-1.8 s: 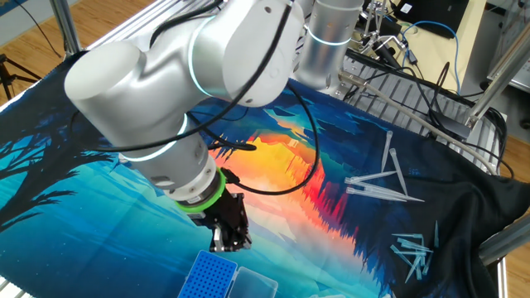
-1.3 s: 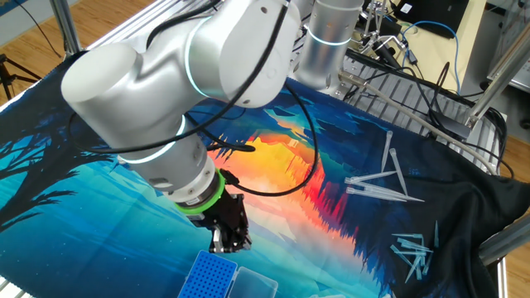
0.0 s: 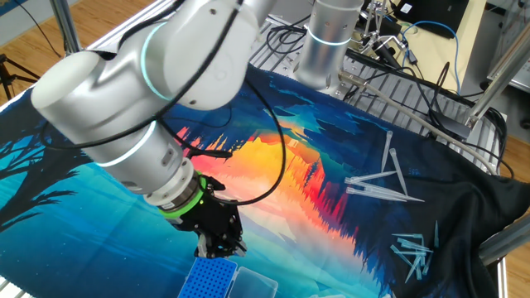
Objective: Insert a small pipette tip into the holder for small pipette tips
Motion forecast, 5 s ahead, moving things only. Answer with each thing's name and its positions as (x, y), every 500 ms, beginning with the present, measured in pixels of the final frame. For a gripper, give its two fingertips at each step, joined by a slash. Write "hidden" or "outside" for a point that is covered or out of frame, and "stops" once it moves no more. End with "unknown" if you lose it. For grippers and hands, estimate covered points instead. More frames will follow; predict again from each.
small clear pipette tip: (240, 257) (242, 256) (241, 258) (239, 262) (236, 266) stops
gripper: (244, 252)/(244, 251) (245, 252)/(246, 251) (245, 258)/(245, 257) (242, 261)/(243, 260) (240, 264)/(241, 263) (240, 267)/(240, 265) (238, 267)/(239, 266) (239, 268)/(241, 263) (235, 275)/(243, 257) stops

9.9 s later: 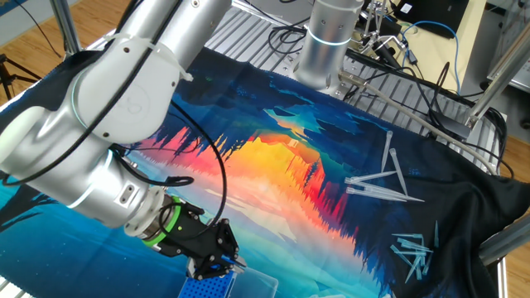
gripper: (245, 268)/(246, 266) (242, 268)/(243, 266) (241, 268)/(242, 267) (241, 269)/(242, 267) (241, 269)/(242, 267) (241, 267)/(242, 265) (241, 265)/(242, 263) (243, 262)/(244, 260) (248, 256)/(248, 254) (252, 254)/(253, 252) (255, 256)/(256, 254)

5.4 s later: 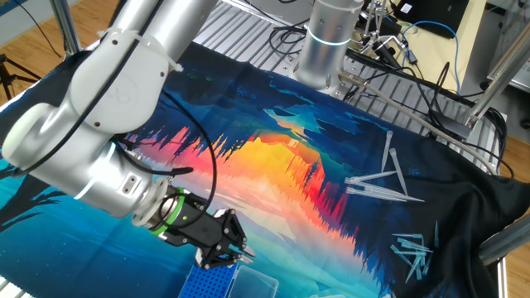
gripper: (252, 261)/(253, 259) (253, 264)/(253, 262) (251, 267)/(252, 265) (251, 268)/(251, 266) (251, 269)/(251, 267) (252, 268)/(253, 267) (252, 268)/(253, 266) (250, 270)/(251, 268) (249, 270)/(249, 268) (246, 271)/(247, 269) (245, 274)/(249, 265)

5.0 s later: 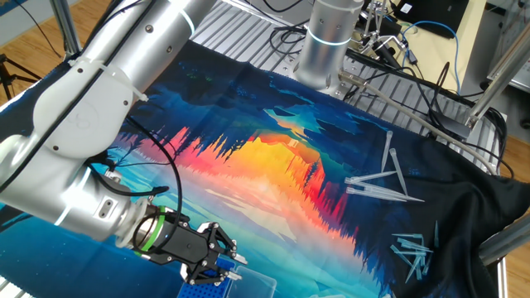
gripper: (245, 275)/(249, 265) (244, 274)/(247, 264) (244, 274)/(248, 265) (249, 271)/(253, 262) (248, 268)/(248, 268) (255, 263)/(255, 263) (253, 268)/(253, 268) (250, 269)/(250, 269) (251, 266)/(251, 266) (248, 267)/(248, 267) (244, 268)/(244, 268)

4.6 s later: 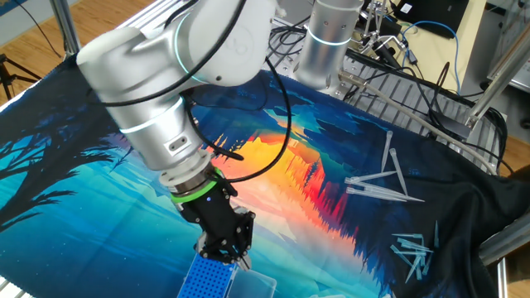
gripper: (247, 267)/(247, 267) (245, 267)/(245, 267) (240, 268)/(240, 268) (234, 269)/(234, 269) (233, 271)/(233, 271) (231, 273)/(234, 271) (228, 277)/(236, 270) (227, 277)/(235, 270) (228, 276)/(236, 270) (232, 273)/(232, 273) (230, 272)/(230, 272)

